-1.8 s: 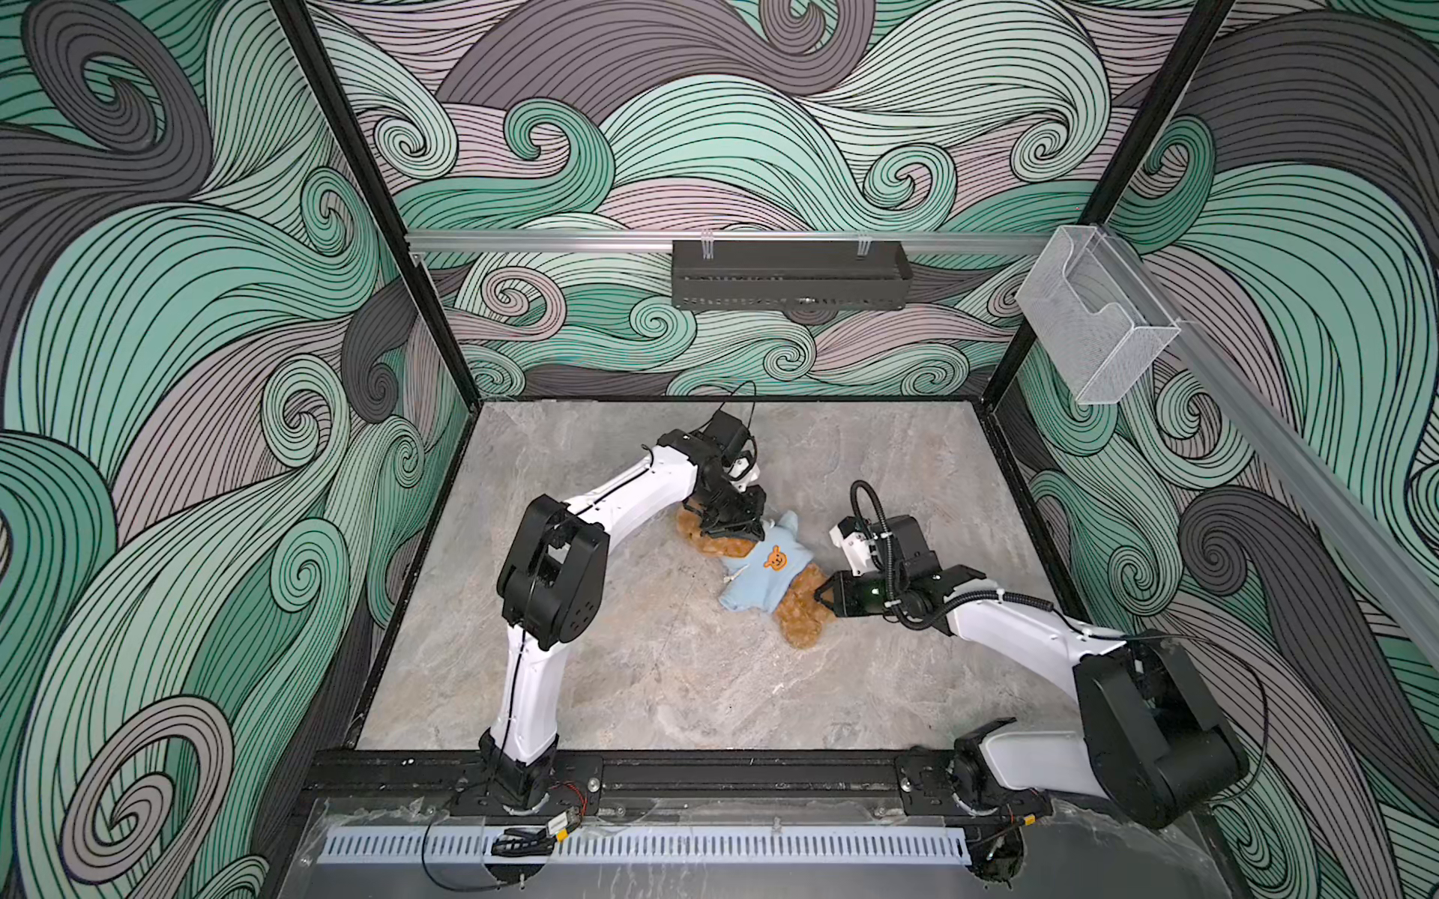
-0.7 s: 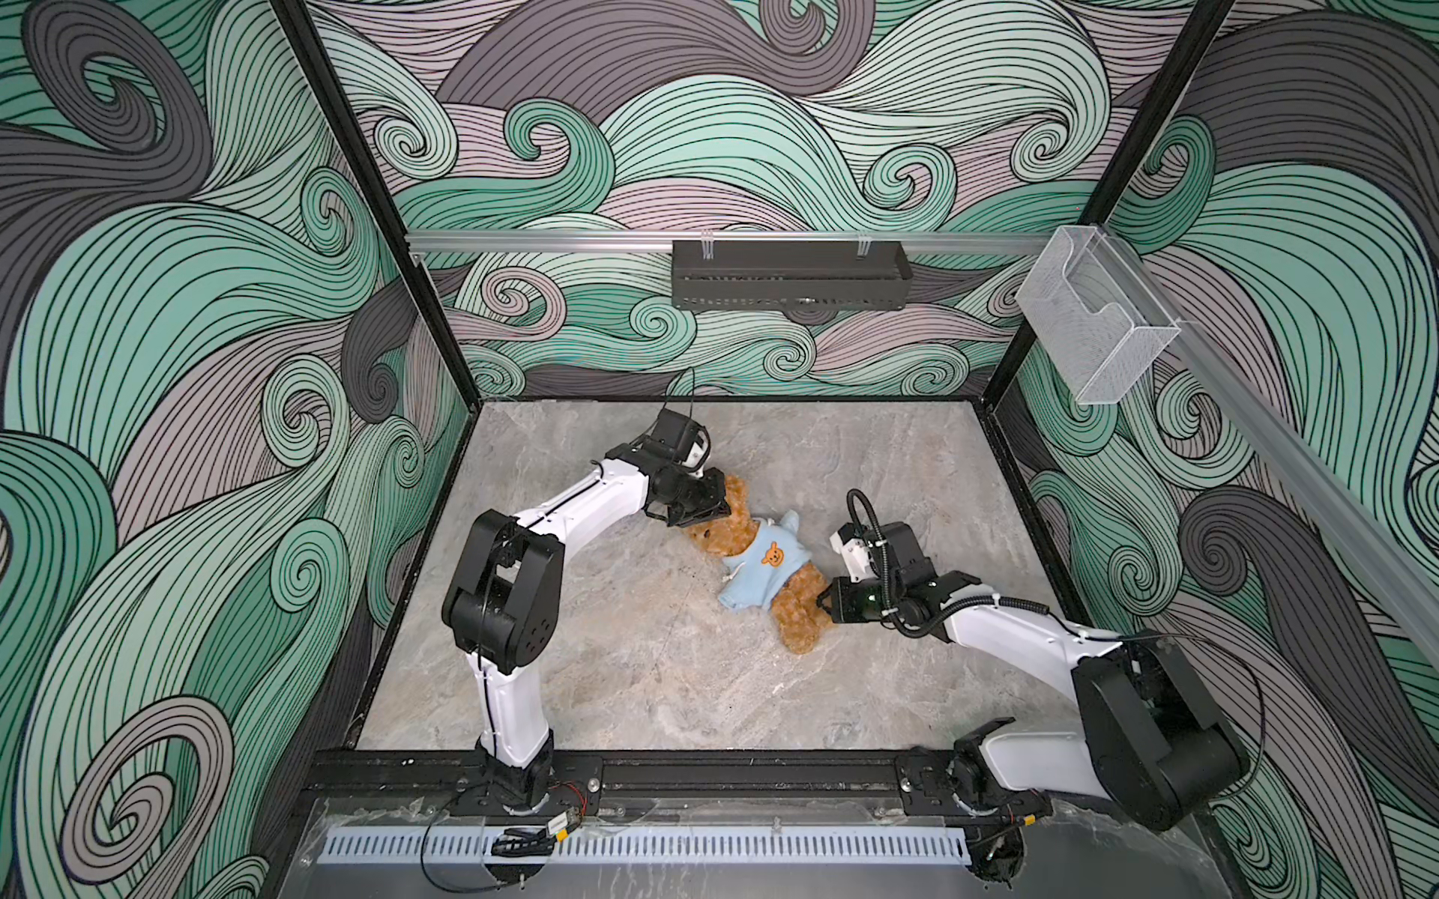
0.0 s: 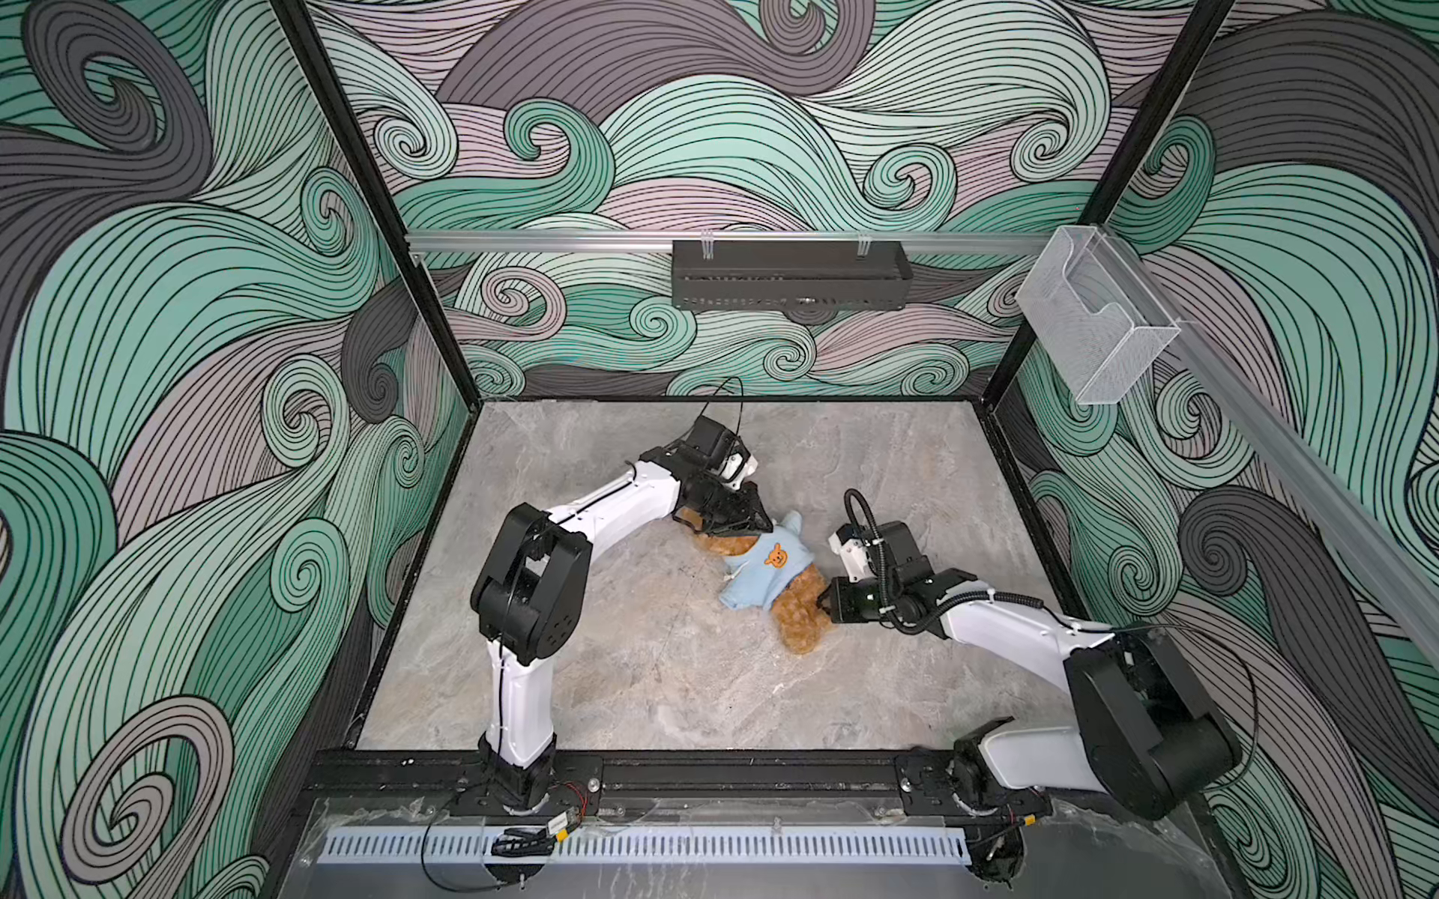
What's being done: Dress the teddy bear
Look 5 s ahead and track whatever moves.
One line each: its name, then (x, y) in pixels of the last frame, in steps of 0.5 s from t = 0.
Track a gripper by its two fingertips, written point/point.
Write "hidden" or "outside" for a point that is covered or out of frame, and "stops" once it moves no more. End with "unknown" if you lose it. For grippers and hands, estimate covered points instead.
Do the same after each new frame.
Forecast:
robot's left gripper: (764, 532)/(774, 530) (774, 537)/(775, 537) (736, 527)/(737, 527) (730, 527)/(731, 527) (731, 513)/(764, 507) (685, 589)/(719, 583) (722, 568)/(749, 560) (684, 549)/(716, 542) (656, 571)/(690, 562) (651, 576)/(685, 566) (683, 560)/(716, 571)
robot's right gripper: (817, 604)/(820, 604) (819, 605)/(822, 605) (821, 600)/(824, 600) (817, 598)/(819, 599) (811, 591)/(831, 590) (806, 586)/(826, 585) (785, 609)/(807, 607) (765, 571)/(793, 536) (752, 584)/(752, 545) (750, 565)/(750, 562) (751, 564)/(751, 563)

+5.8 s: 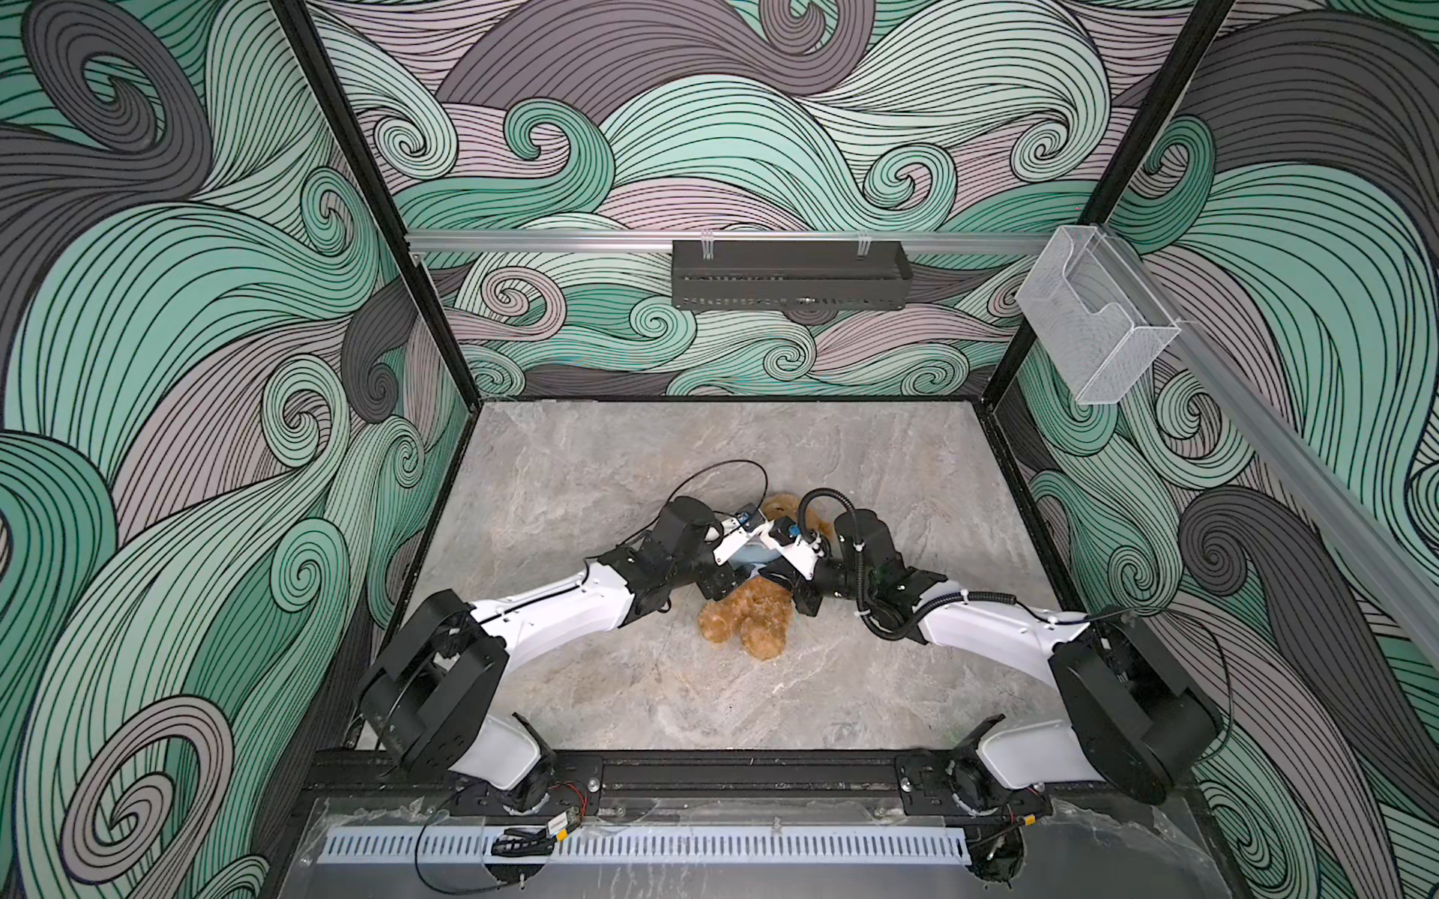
robot's left gripper: (730, 533)/(752, 569) (731, 530)/(753, 568) (737, 528)/(753, 571) (746, 540)/(757, 580) (739, 535)/(753, 570) (743, 536)/(751, 557) (739, 532)/(752, 545) (741, 542)/(755, 548) (725, 556)/(756, 561) (705, 565)/(747, 575) (730, 555)/(757, 558)
robot's right gripper: (759, 572)/(760, 571) (762, 571)/(762, 571) (761, 567)/(762, 566) (754, 553)/(754, 553) (757, 558)/(757, 557) (755, 559)/(756, 559) (762, 559)/(762, 558) (781, 566)/(781, 565) (785, 575)/(785, 575) (785, 597)/(790, 592) (794, 604)/(814, 586)

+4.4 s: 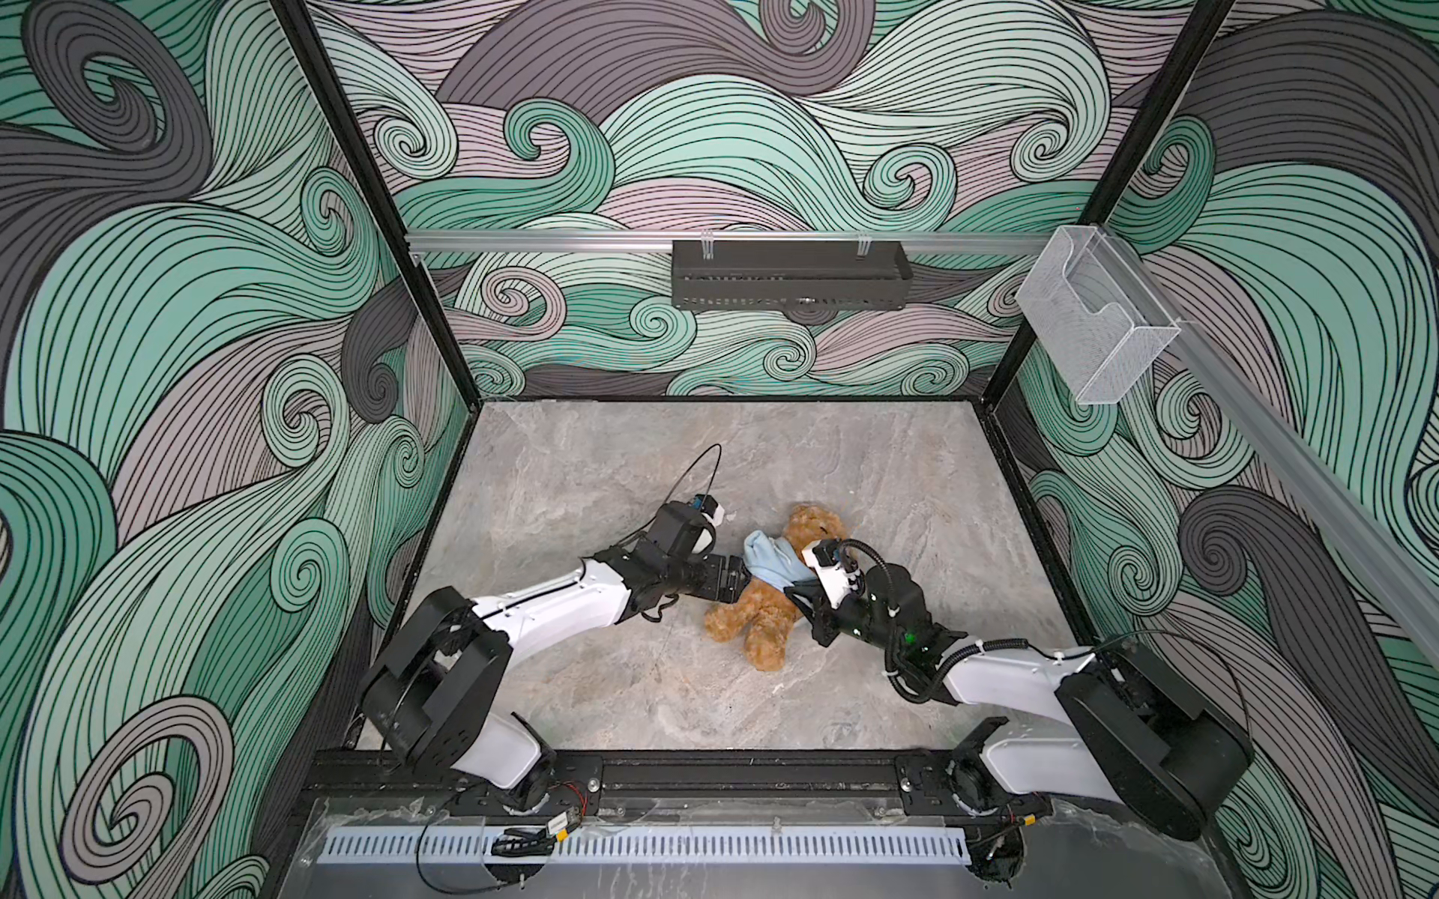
robot's left gripper: (705, 567)/(748, 576) (727, 547)/(759, 552) (750, 584)/(776, 585) (774, 612)/(803, 625) (750, 568)/(761, 602) (781, 580)/(781, 594) (787, 581)/(787, 587) stops
robot's right gripper: (785, 591)/(788, 589) (792, 609)/(810, 592) (802, 582)/(815, 580) (806, 528)/(826, 525) (820, 558)/(849, 552) (826, 586)/(854, 582) stops

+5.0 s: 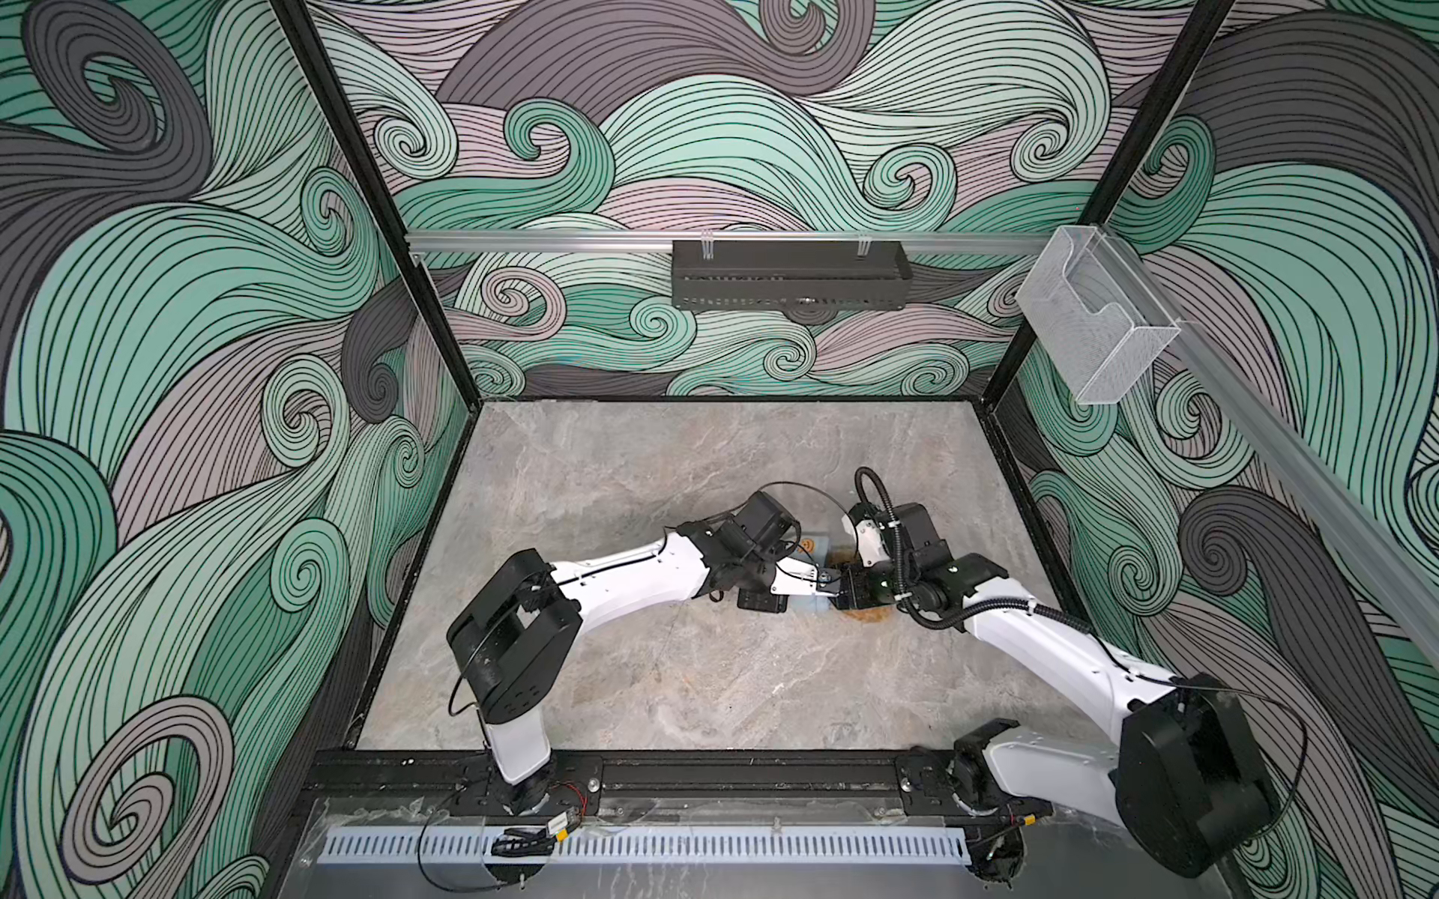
brown teddy bear: (805, 571) (805, 573) (801, 562) (796, 556) (757, 543) (747, 547) (752, 552) (748, 543) (729, 535) stops
light blue hoodie: (805, 573) (805, 575) (807, 562) (803, 556) (769, 543) (759, 551) (762, 557) (756, 548) (735, 541) stops
robot's left gripper: (792, 586)/(792, 589) (797, 596)/(795, 611) (800, 596)/(797, 615) (797, 595)/(797, 596) (764, 562)/(764, 563) (755, 556)/(756, 563) (755, 543)/(766, 593) (768, 551)/(771, 583) (742, 542)/(742, 544) stops
robot's right gripper: (820, 585)/(856, 581) (818, 593)/(849, 593) (816, 594)/(840, 596) (825, 583)/(854, 588) (809, 583)/(843, 576) (809, 559)/(845, 550) (814, 556)/(849, 549) (818, 555)/(853, 551) (806, 548)/(839, 528) (764, 568)/(785, 523) (754, 569)/(771, 519)

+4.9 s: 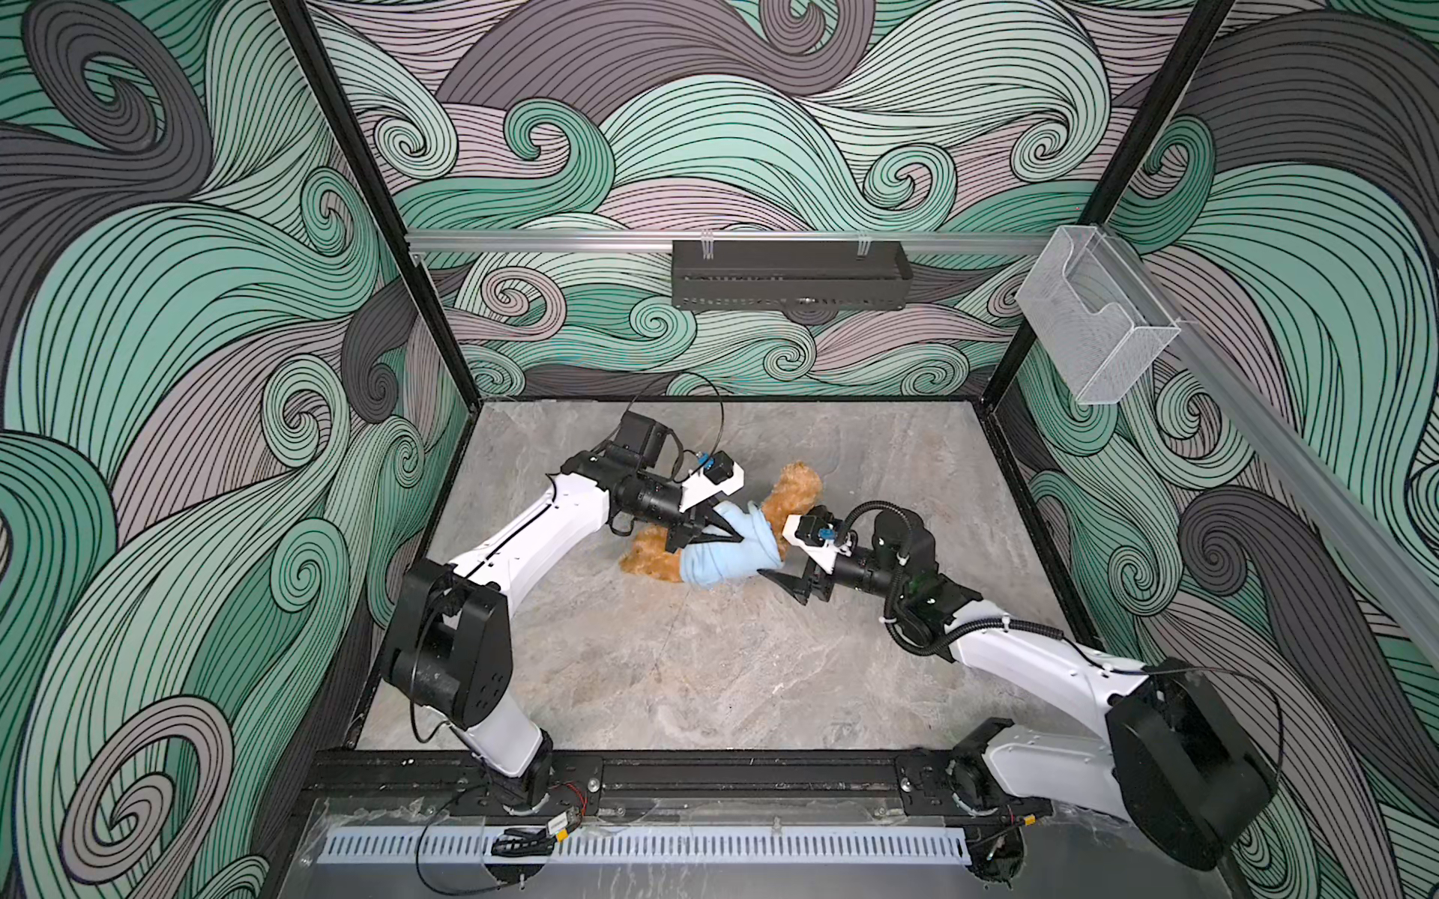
brown teddy bear: (722, 535) (725, 541) (733, 552) (742, 563) (742, 566) (742, 569) (742, 569) (742, 572) (740, 571) stops
light blue hoodie: (728, 546) (730, 549) (733, 559) (735, 572) (735, 576) (735, 580) (735, 580) (735, 583) (734, 582) (734, 577) (737, 570)
robot's left gripper: (744, 535)/(744, 537) (747, 535)/(747, 537) (727, 514)/(732, 534) (720, 530)/(721, 532) (725, 563)/(725, 564) (729, 569)/(729, 570) (730, 567)/(730, 576) (749, 568)/(748, 587) (747, 572)/(745, 591) (749, 567)/(748, 587) (752, 563)/(755, 582)
robot's right gripper: (758, 570)/(777, 519) (748, 559)/(754, 538) (773, 570)/(777, 560) (765, 582)/(769, 572) stops

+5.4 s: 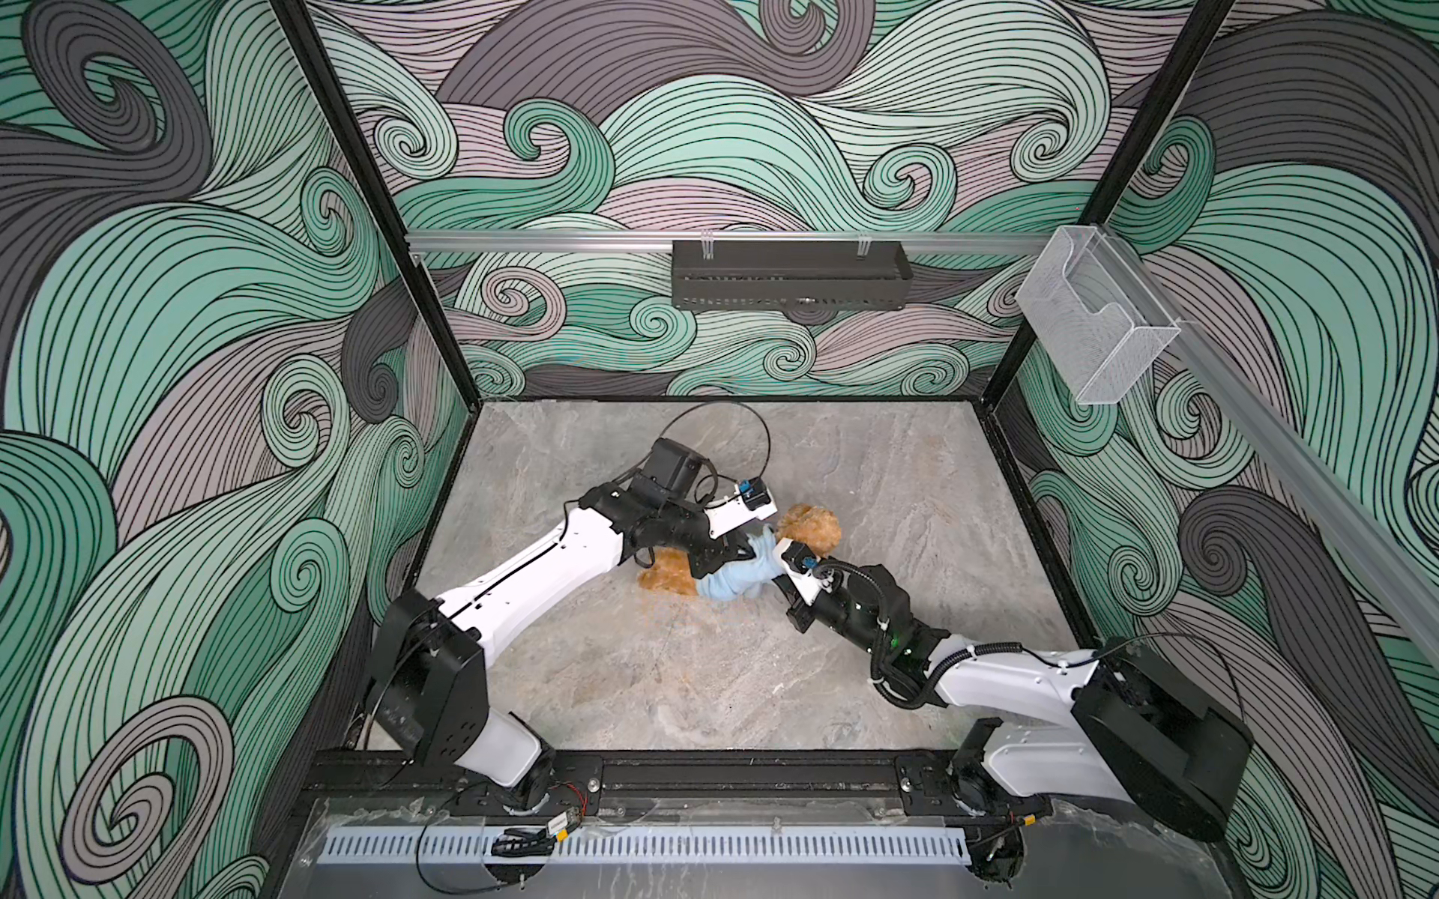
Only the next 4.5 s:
robot's left gripper: (754, 554)/(755, 555) (742, 524)/(743, 526) (740, 530)/(740, 532) (753, 555)/(753, 557) (727, 512)/(729, 513) (706, 505)/(708, 505) (689, 497)/(705, 504) (702, 497)/(711, 506) (732, 526)/(732, 527) (731, 549)/(732, 553)
robot's right gripper: (762, 566)/(766, 561) (773, 547)/(778, 543) (769, 544)/(773, 539) (766, 532)/(770, 529) (773, 543)/(777, 539) (766, 553)/(769, 548) (779, 549)/(783, 545) (781, 564)/(784, 559) stops

